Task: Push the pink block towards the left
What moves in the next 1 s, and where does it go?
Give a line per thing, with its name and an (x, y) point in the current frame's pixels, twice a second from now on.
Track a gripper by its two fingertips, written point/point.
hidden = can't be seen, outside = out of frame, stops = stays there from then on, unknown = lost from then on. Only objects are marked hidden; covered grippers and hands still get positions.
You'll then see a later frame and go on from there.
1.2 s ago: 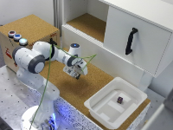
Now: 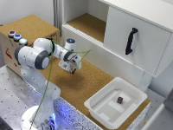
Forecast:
gripper: (72, 67)/(72, 67) (71, 65)/(71, 65) (70, 60)/(70, 60)

